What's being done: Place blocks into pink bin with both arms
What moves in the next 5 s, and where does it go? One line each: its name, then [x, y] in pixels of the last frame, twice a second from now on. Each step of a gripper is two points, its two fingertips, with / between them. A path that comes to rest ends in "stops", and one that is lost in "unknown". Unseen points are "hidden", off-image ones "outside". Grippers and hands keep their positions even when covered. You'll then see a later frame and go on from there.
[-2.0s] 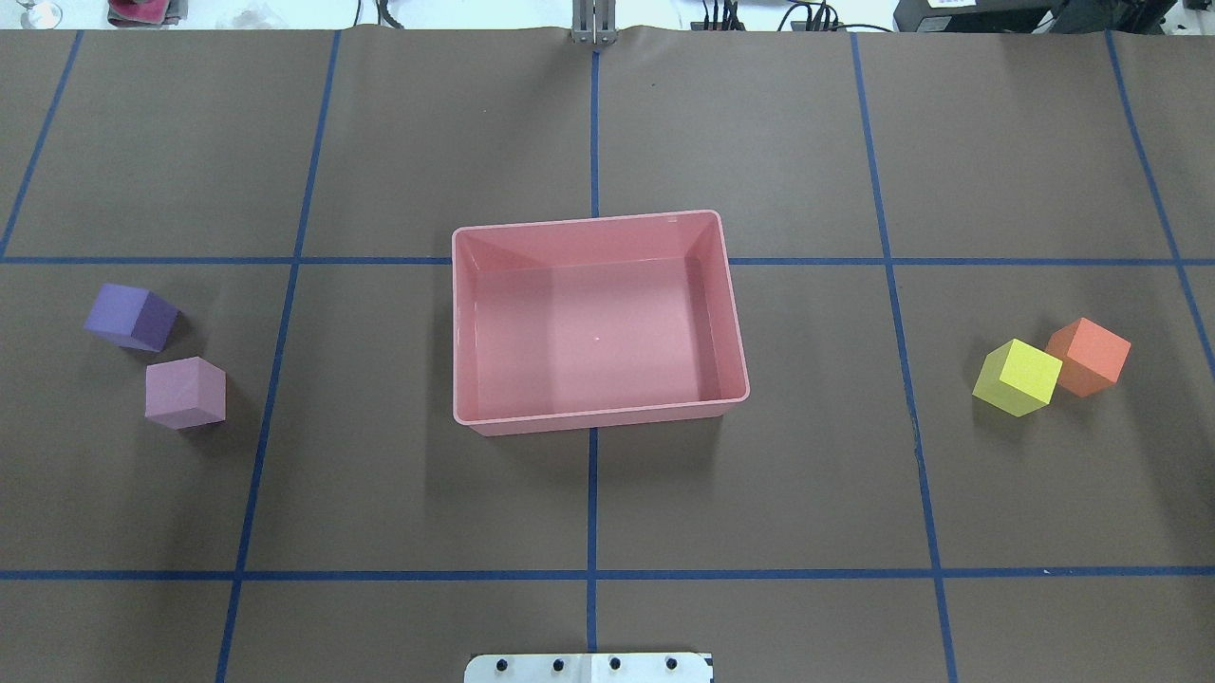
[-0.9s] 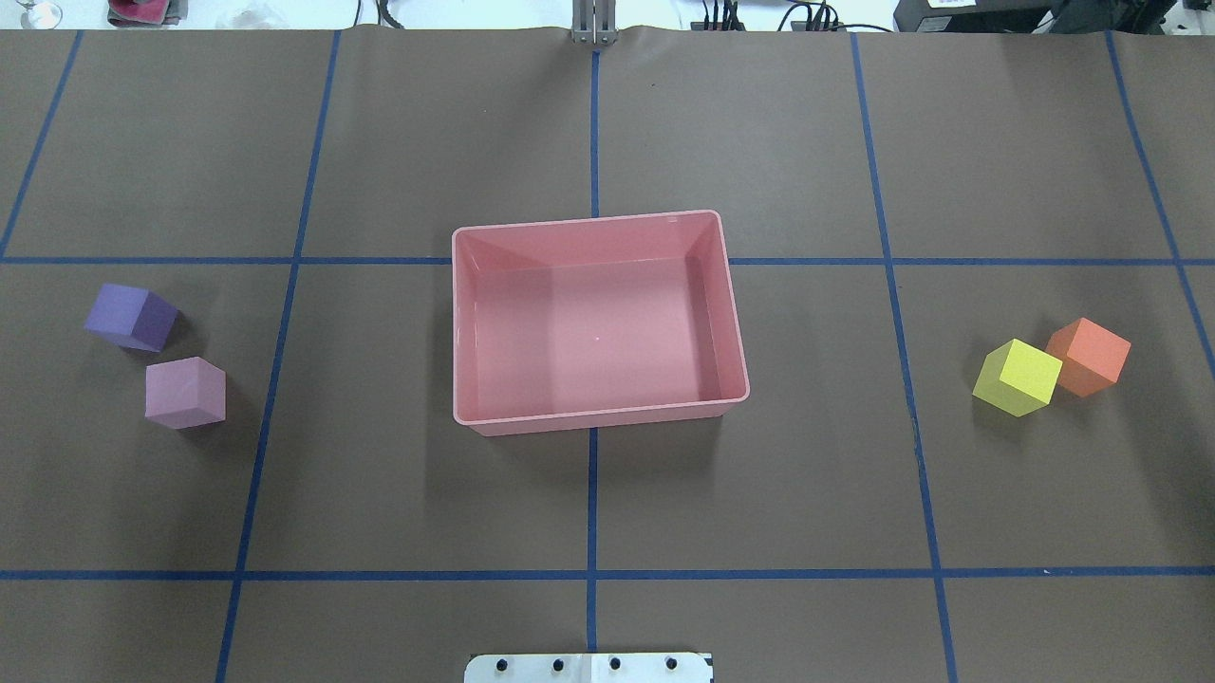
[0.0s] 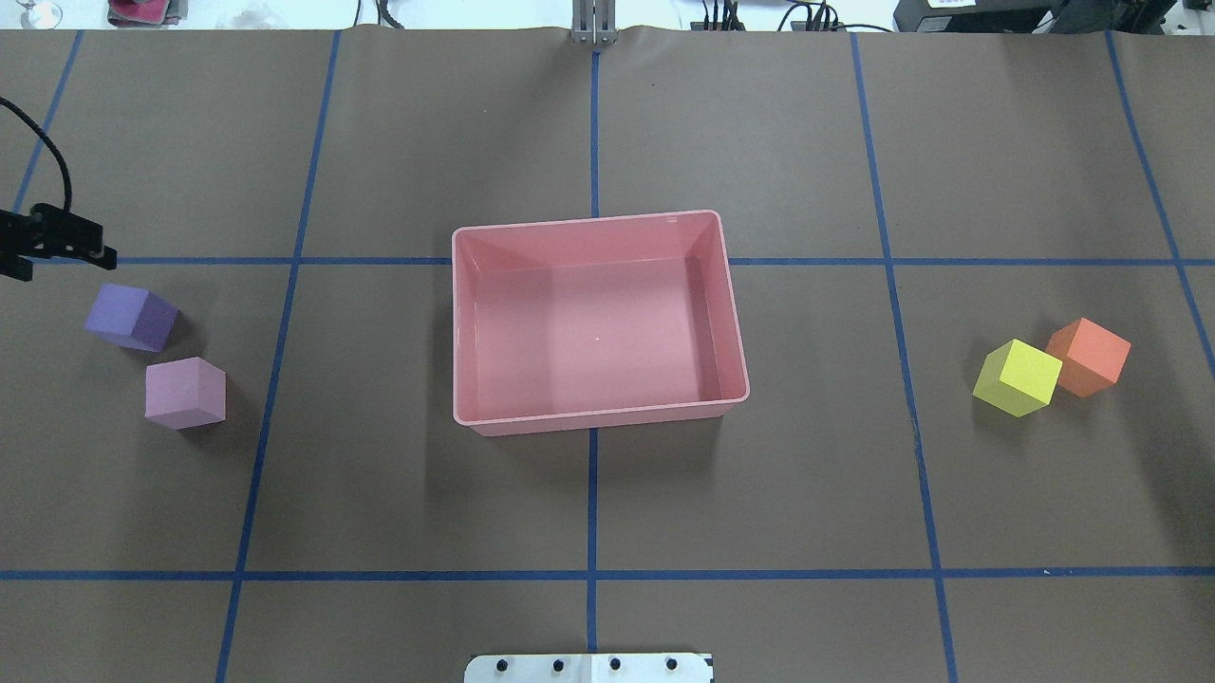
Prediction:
pink block: [186, 393] [186, 393] [186, 393] [186, 393] [188, 395] [193, 398] [180, 381] [173, 358] [212, 324] [243, 300] [279, 280]
robot's left gripper: [33, 269]/[111, 260] [115, 352]/[192, 339] [134, 385]/[210, 374] [130, 397]/[207, 387] [157, 399]/[210, 392] [169, 407]/[211, 400] [152, 389]/[195, 379] [147, 366]/[189, 355] [190, 322]/[236, 308] [222, 301]/[268, 284] [252, 285]/[298, 265]
robot's right gripper: outside outside outside outside outside outside [1147, 228]/[1213, 232] [1093, 289]/[1161, 322] [1032, 343]/[1101, 377] [1009, 364]/[1078, 392] [993, 360]/[1061, 387]

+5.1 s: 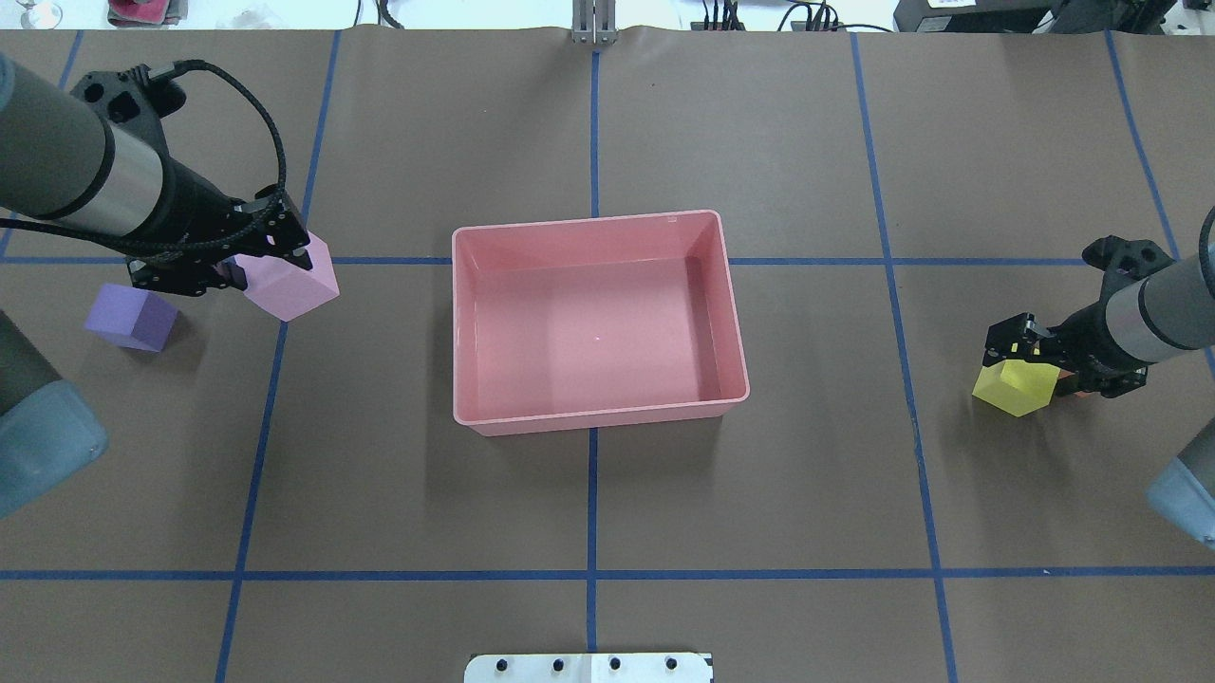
pink block: [287, 275] [384, 291] [482, 306] [577, 322] [618, 358] stops
yellow block: [1018, 378] [1017, 378] [1016, 378] [1014, 375] [970, 313] [893, 232] [819, 213] [745, 222] [682, 246] [671, 258] [670, 265]
robot's left gripper: [260, 283]/[305, 262] [380, 303]/[423, 279] [511, 326]/[550, 301] [545, 324]/[605, 283] [538, 313]/[612, 266] [382, 280]/[469, 262] [199, 246]/[288, 253] [124, 248]/[203, 266] [95, 253]/[168, 270] [70, 270]/[144, 285] [76, 277]/[147, 288]
robot's right gripper: [991, 359]/[1058, 386] [988, 358]/[1055, 385] [989, 358]/[1055, 385] [994, 360]/[1037, 378] [952, 293]/[996, 315] [864, 203]/[912, 223] [799, 177]/[849, 181] [707, 219]/[758, 213] [651, 237]/[701, 226] [644, 249]/[693, 237] [642, 257]/[690, 244]

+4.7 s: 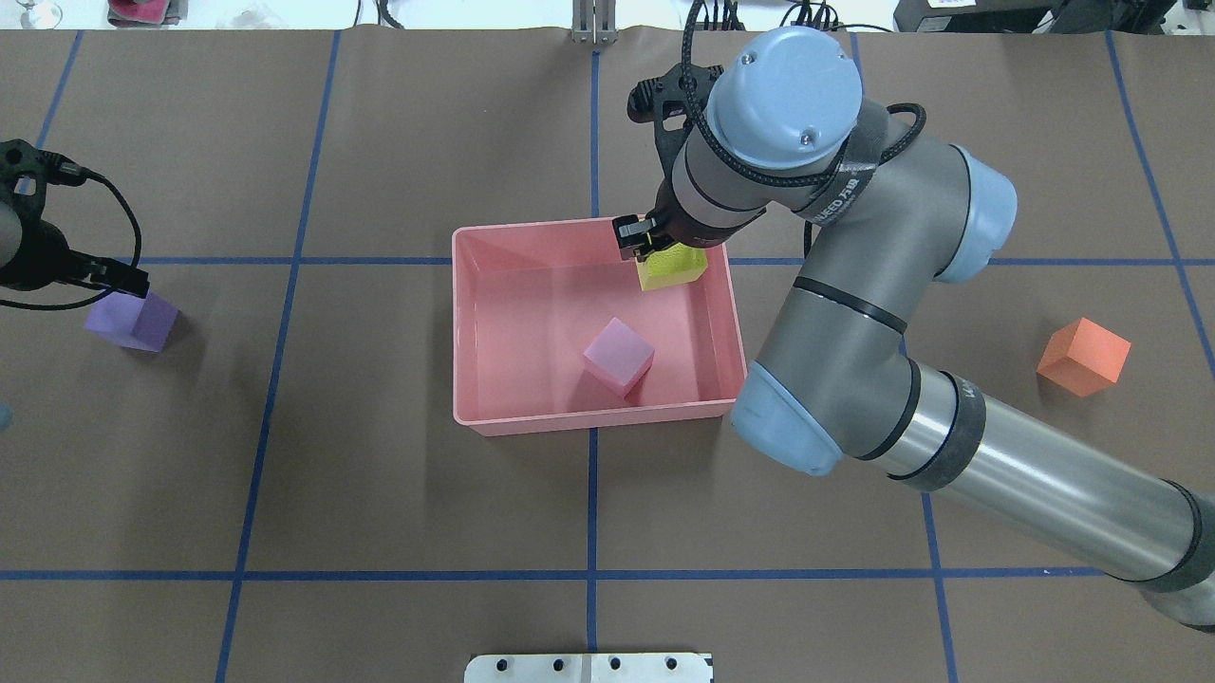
yellow block: [670, 262] [670, 267] [670, 277] [670, 287] [666, 290] [663, 294] [663, 305] stops
purple block: [131, 317] [131, 317] [131, 317] [131, 317] [132, 318] [136, 320] [154, 322] [202, 269] [250, 216] [361, 239] [506, 283]
robot's left gripper: [70, 274]/[142, 288] [77, 278]/[149, 288] [79, 280]/[150, 288] [79, 285]/[151, 290] [88, 295]/[159, 298] [100, 310]/[171, 313] [123, 318]/[169, 319] [110, 271]/[158, 265] [211, 208]/[268, 195] [417, 267]/[472, 246] [503, 289]/[556, 267]
robot's right gripper: [643, 254]/[691, 241] [644, 258]/[691, 245] [646, 264]/[693, 250] [644, 280]/[690, 265] [640, 286]/[687, 272] [625, 289]/[699, 270] [649, 239]/[726, 226] [814, 168]/[892, 147] [988, 210]/[1051, 169] [1055, 276]/[1105, 230] [1074, 298]/[1117, 250]

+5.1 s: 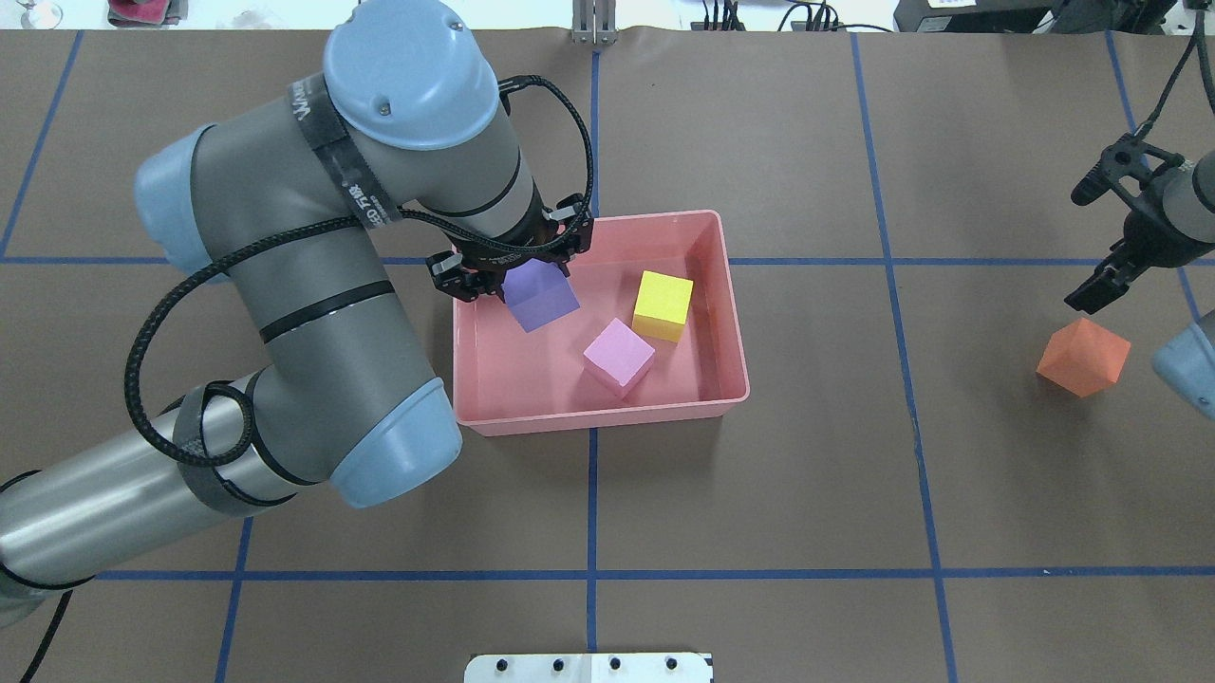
purple block: [537, 292] [544, 304] [549, 317] [549, 320] [545, 333] [521, 367] [505, 389] stops
orange block: [1084, 357] [1084, 357] [1084, 357] [1084, 357] [1081, 355] [1077, 348] [1063, 318] [953, 262] [788, 257] [647, 297] [572, 308]
robot's left gripper: [507, 290]/[560, 268] [514, 300]/[567, 279] [518, 313]/[570, 292] [518, 315]/[570, 294] [519, 322]/[572, 303] [505, 334]/[585, 305] [496, 321]/[579, 292] [327, 280]/[416, 275] [116, 235]/[206, 252] outside/[86, 251] outside/[47, 265]
robot's right gripper: [1074, 302]/[1117, 254] [1070, 332]/[1108, 289] [1080, 346]/[1119, 303] [1071, 361]/[1110, 320] [1072, 372]/[1110, 332] [1072, 369]/[1098, 341] [1055, 327]/[1083, 301] [949, 237]/[988, 218] [743, 265]/[793, 256] [594, 301]/[646, 300] [535, 299]/[586, 300]

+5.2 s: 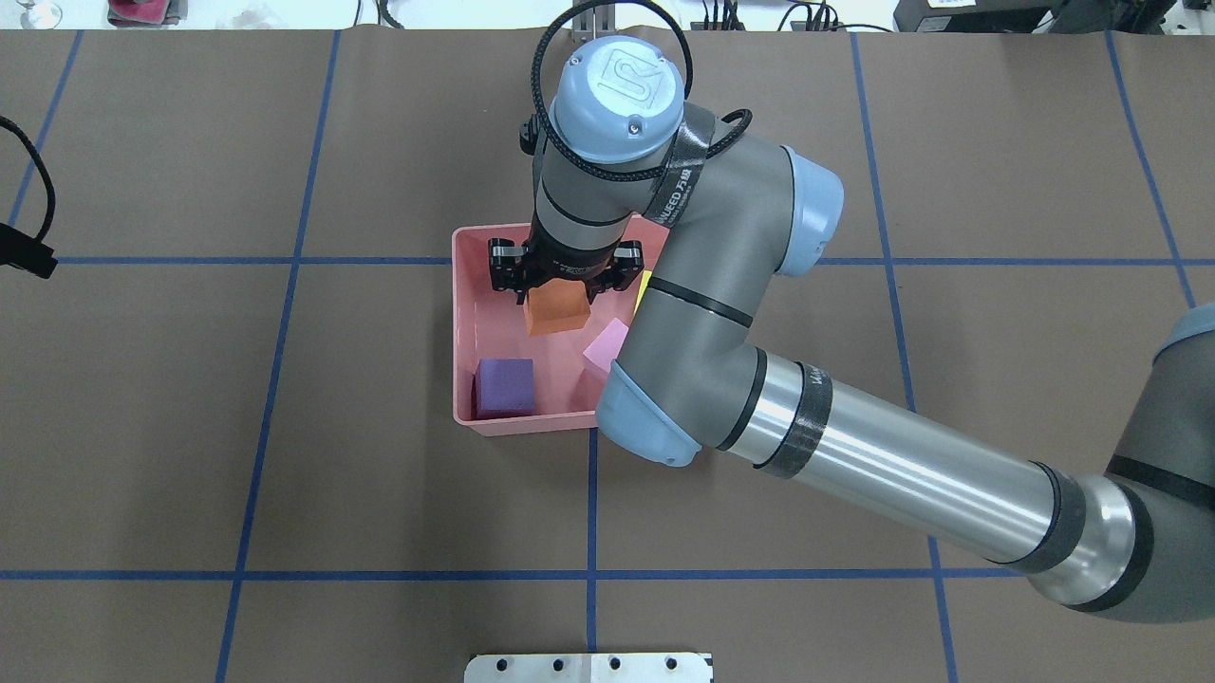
robot's left gripper: outside/[45, 267] outside/[48, 267] outside/[40, 275] outside outside outside outside stops
robot's right gripper: [527, 297]/[586, 296] [588, 295]/[665, 287] [799, 249]/[869, 241] [1069, 252]/[1138, 236] outside outside outside outside outside outside outside

